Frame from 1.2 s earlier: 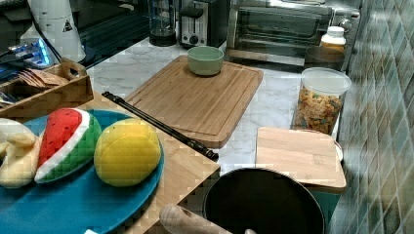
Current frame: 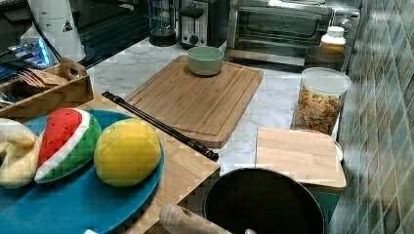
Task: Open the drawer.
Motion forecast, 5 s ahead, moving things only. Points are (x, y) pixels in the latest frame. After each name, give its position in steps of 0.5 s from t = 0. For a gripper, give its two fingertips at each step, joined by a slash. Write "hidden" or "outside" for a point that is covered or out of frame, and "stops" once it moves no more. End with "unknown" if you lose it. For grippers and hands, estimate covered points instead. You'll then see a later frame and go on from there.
black robot gripper: outside outside outside outside (133, 87)/(176, 83) (141, 91)/(183, 85) (155, 98)/(195, 88) (164, 106)/(203, 94) (158, 118)/(195, 107) (156, 127)/(194, 116) (154, 137)/(193, 126)

